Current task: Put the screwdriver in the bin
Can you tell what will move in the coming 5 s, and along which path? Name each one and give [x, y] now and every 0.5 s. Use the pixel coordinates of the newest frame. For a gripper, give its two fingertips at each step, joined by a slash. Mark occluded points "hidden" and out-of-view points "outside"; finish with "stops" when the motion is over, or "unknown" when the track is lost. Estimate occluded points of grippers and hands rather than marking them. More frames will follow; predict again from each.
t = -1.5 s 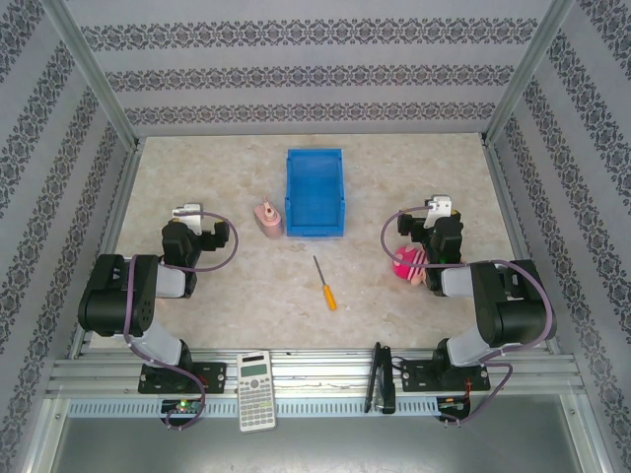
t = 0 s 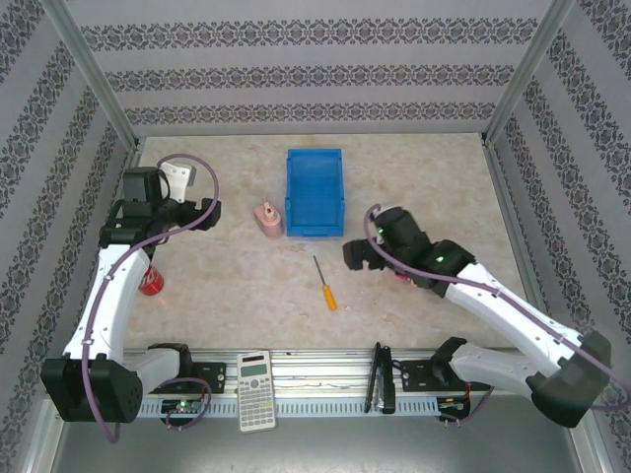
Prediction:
orange-handled screwdriver: [325, 285] hidden hidden hidden hidden hidden hidden hidden [307, 198] [305, 201] [303, 204]
left gripper: [212, 202]/[209, 227] [214, 206]/[211, 230] [217, 209]/[213, 233] [219, 212]/[214, 236] [220, 212]/[215, 236] [220, 212]/[214, 236] [219, 216]/[212, 240] [219, 222]/[209, 246] [218, 226]/[208, 251] stops
right gripper: [348, 246]/[354, 268] [337, 265]/[347, 278] [326, 284]/[341, 287] [318, 299]/[335, 295] [320, 299]/[334, 295] [323, 294]/[334, 290] [324, 262]/[334, 258] [317, 221]/[327, 218] [308, 212]/[318, 209] [303, 211]/[314, 208] [300, 212]/[315, 209]

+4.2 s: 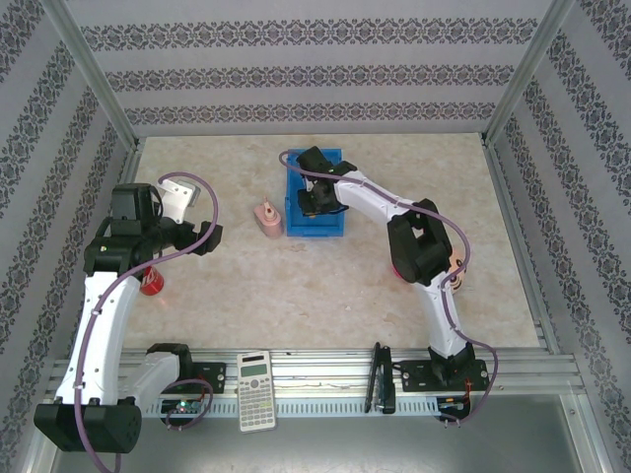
left gripper: [218, 228]/[207, 252] [218, 228]/[207, 252] [219, 229]/[208, 252] [204, 224]/[212, 240] [189, 220]/[216, 227] [176, 218]/[219, 218] [169, 225]/[216, 226] [169, 233]/[217, 233] [168, 227]/[217, 224] [169, 223]/[218, 221] [171, 222]/[219, 221]
right gripper: [305, 209]/[314, 206] [303, 213]/[314, 210] [299, 212]/[315, 208] [325, 211]/[351, 207] [351, 210]/[386, 206] [377, 210]/[421, 207] [406, 218]/[454, 218] [415, 229]/[464, 230] [409, 220]/[461, 220] stops

